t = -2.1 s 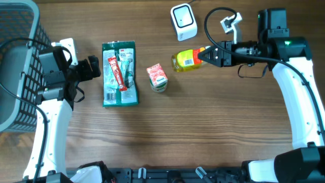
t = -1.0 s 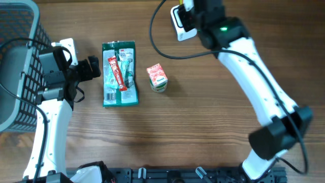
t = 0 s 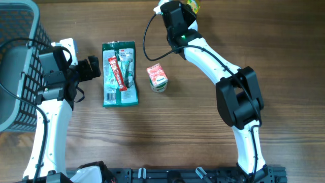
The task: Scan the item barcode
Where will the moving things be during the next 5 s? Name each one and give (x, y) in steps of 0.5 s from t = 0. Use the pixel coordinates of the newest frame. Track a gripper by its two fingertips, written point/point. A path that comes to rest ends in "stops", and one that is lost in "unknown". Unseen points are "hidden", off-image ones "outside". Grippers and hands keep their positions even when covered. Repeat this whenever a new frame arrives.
yellow bottle with silver cap: (191, 6) (240, 51) (244, 78) (244, 78) hidden (244, 78) stops
small red tissue pack: (157, 74) (157, 74) (157, 74) (157, 74) (157, 74) hidden hidden (157, 74) hidden hidden (182, 84)
robot's right gripper: (182, 14)/(188, 6) (240, 56)/(251, 56) (236, 73)/(256, 75) (220, 47)/(236, 46) (153, 77)/(167, 70) (142, 75)/(152, 70) (147, 81)/(156, 75) (148, 79)/(157, 72) (153, 77)/(157, 74) (159, 66)/(159, 65) (182, 82)/(183, 82)

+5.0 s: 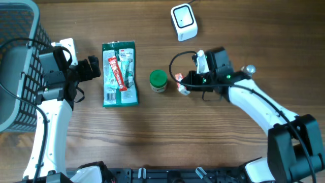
small red tissue pack: (182, 84) (182, 87) (181, 89) (183, 89) hidden hidden hidden hidden hidden (190, 90) (190, 90)
robot's right gripper: (182, 82)/(183, 82) (182, 87)/(182, 87) (182, 87)/(185, 89) (185, 87)/(189, 88) (188, 88)/(195, 90) (179, 85)/(191, 84) (177, 88)/(191, 88) (177, 88)/(191, 88) (186, 87)/(193, 86) (169, 71)/(189, 68) (175, 77)/(195, 76)

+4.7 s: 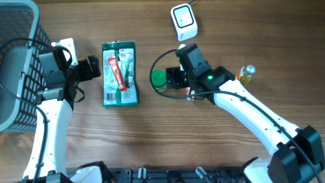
small red tissue pack: (190, 90) (190, 90) (190, 90) (190, 90) (189, 90) (185, 91) (180, 91) (178, 91) (178, 91) (179, 91) (188, 81)
robot's right gripper: (167, 75)/(188, 72) (203, 83)/(207, 84) (167, 82)/(167, 83) (162, 72)/(167, 72) (184, 84)/(200, 85) (171, 88)/(185, 88) (180, 89)/(190, 90) (183, 91)/(190, 92) (182, 90)/(188, 90) (182, 91)/(186, 91) (185, 86)/(185, 86)

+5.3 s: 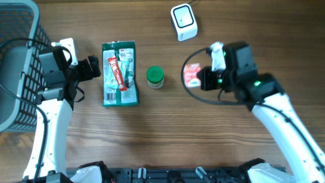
small red tissue pack: (192, 75) hidden hidden hidden (219, 75) (216, 99) (220, 97) hidden (231, 94) stops
robot's right gripper: (199, 73)/(199, 73) (200, 12)/(200, 12) (188, 8)/(188, 7) (192, 8)/(193, 8) (219, 75)/(219, 75) (213, 93)/(221, 92) (196, 93)/(201, 93) (212, 99)/(224, 97) (179, 84)/(199, 80) stops

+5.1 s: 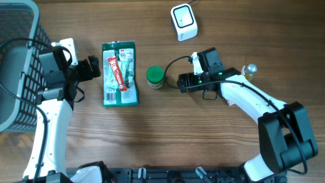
small jar with green lid: (155, 77) (155, 77) (155, 77) (155, 77) hidden hidden hidden hidden hidden (157, 83) (158, 83)
robot's right gripper: (178, 83)/(198, 80) (178, 82)/(198, 78) (179, 88)/(184, 89) (153, 60)/(177, 70) (143, 69)/(166, 76) (153, 75)/(168, 78) (154, 81)/(174, 80) (155, 79)/(172, 92) (162, 79)/(175, 87) (144, 87)/(165, 77) (144, 82)/(165, 77)

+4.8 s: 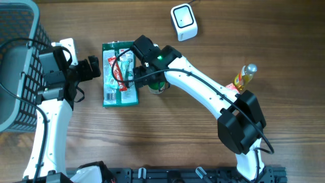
small jar with green lid: (157, 83) (160, 83) (167, 84) (167, 84) (168, 85) (171, 89) (170, 89) (170, 89) (169, 87) (169, 86) (172, 86)
robot's right gripper: (140, 79)/(164, 73) (152, 85)/(168, 82) (157, 86)/(179, 83) (157, 86)/(179, 83) (160, 84)/(176, 83) (159, 90)/(180, 88) (157, 92)/(180, 90) (159, 92)/(178, 86) (161, 89)/(176, 86) (161, 90)/(179, 89) (164, 91)/(186, 89)

